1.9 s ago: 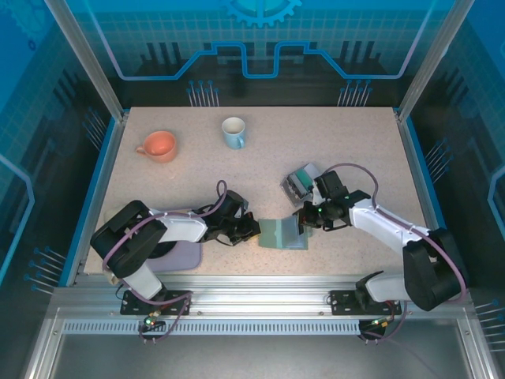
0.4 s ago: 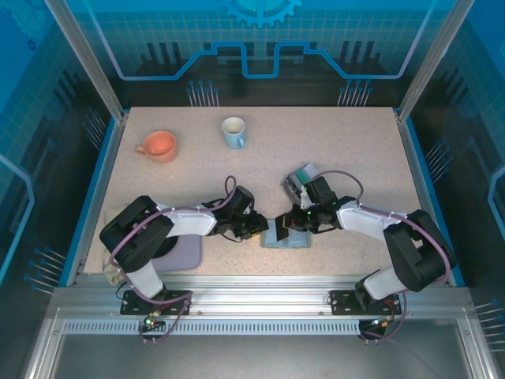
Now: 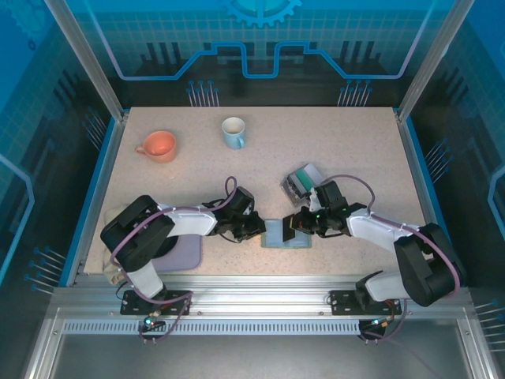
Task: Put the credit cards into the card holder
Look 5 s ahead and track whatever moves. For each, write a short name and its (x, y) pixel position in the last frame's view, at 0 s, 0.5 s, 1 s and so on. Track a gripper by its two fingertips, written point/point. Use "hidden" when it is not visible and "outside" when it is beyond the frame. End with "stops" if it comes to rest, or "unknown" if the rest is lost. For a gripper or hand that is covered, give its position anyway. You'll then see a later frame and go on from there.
black credit card: (289, 227) (286, 229) (286, 230) (285, 231) (284, 232) (284, 232) (280, 232) (275, 232) stops
robot's left gripper: (261, 233)/(264, 231) (262, 232)/(264, 231) (262, 232)/(264, 231) (262, 233)/(264, 232) (263, 233)/(264, 232) (263, 233)/(265, 232) (263, 233)/(265, 232) (262, 233)/(264, 232) (258, 233)/(263, 230) (257, 224)/(265, 221) (276, 212)/(285, 209)
robot's right gripper: (292, 225)/(292, 225) (290, 228)/(290, 228) (288, 228)/(288, 228) (291, 232)/(291, 232) (287, 231)/(287, 231) (288, 230)/(292, 232) (285, 231)/(286, 231) (280, 232)/(281, 233) (292, 206)/(302, 209) (308, 189)/(321, 190) (306, 179)/(315, 178)

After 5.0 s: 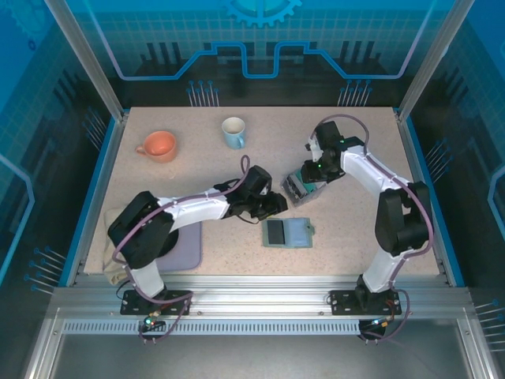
robot's left gripper: (276, 212)/(285, 209) (278, 195)/(290, 187) (283, 190)/(294, 181) stops

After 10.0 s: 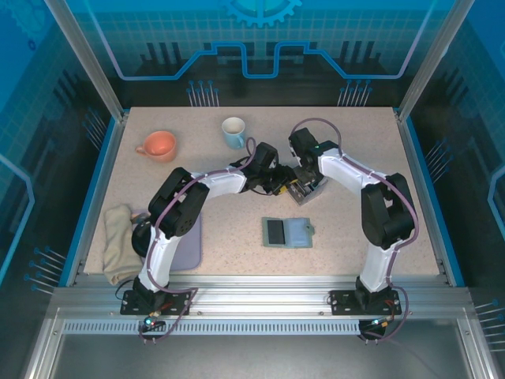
teal credit card: (308, 178) (311, 174) (314, 170) (320, 176) (329, 199) (339, 222) (339, 222) (338, 222) (337, 223) stops
teal credit card: (306, 179) (308, 176) (310, 173) (310, 171) (306, 169) (302, 167) (302, 173) (295, 182) (289, 189) (286, 192) (295, 183)
robot's left gripper: (288, 188)/(295, 181) (288, 188)/(295, 181) (286, 189)/(296, 181) (282, 179)/(292, 169) (288, 174)/(296, 163) (296, 166)/(299, 160) (295, 171)/(295, 171) (288, 176)/(289, 176) (281, 186)/(281, 186) (281, 187)/(281, 187) (289, 177)/(289, 177)
robot's right gripper: (312, 176)/(312, 175) (311, 174)/(311, 174) (319, 168)/(319, 168) (318, 164)/(318, 164) (310, 164)/(310, 164) (309, 167)/(309, 167) (317, 182)/(326, 188) (322, 208)/(334, 213) (322, 218)/(333, 222) (321, 208)/(334, 210) (304, 178)/(312, 184)

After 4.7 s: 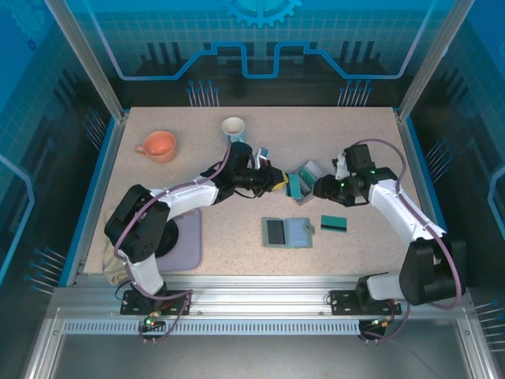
teal credit card: (293, 186) (297, 182) (299, 178) (302, 174) (308, 172) (309, 180) stops
robot's left gripper: (286, 181)/(286, 181) (291, 176)/(291, 176) (292, 173)/(292, 173) (289, 178)/(292, 173) (273, 191)/(283, 180) (269, 190)/(279, 179) (269, 190)/(279, 180) (269, 190)/(279, 180) (268, 190)/(279, 180) (266, 194)/(277, 185) (264, 195)/(276, 186)
robot's right gripper: (315, 193)/(327, 196) (300, 178)/(305, 183) (303, 175)/(308, 182) (305, 174)/(305, 174) (305, 168)/(305, 168) (308, 170)/(308, 170) (304, 176)/(304, 176) (302, 183)/(305, 181) (303, 176)/(310, 172) (330, 211)/(340, 214) (315, 217)/(323, 219)

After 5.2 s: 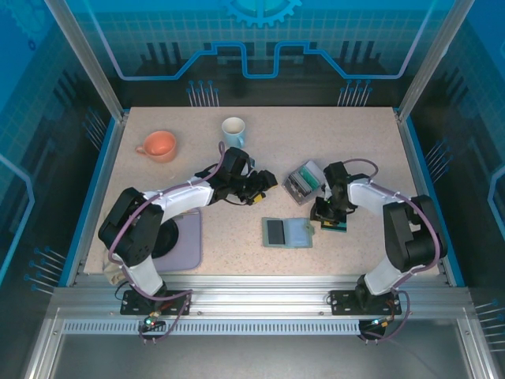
robot's right gripper: (314, 220)/(322, 222) (330, 228)/(342, 232) (331, 230)/(346, 237) (329, 226)/(345, 232) (324, 208)/(342, 213) (319, 212)/(346, 213) (317, 221)/(343, 223) (318, 220)/(345, 216) (316, 223)/(342, 219) (316, 222)/(342, 217) (314, 226)/(339, 220)

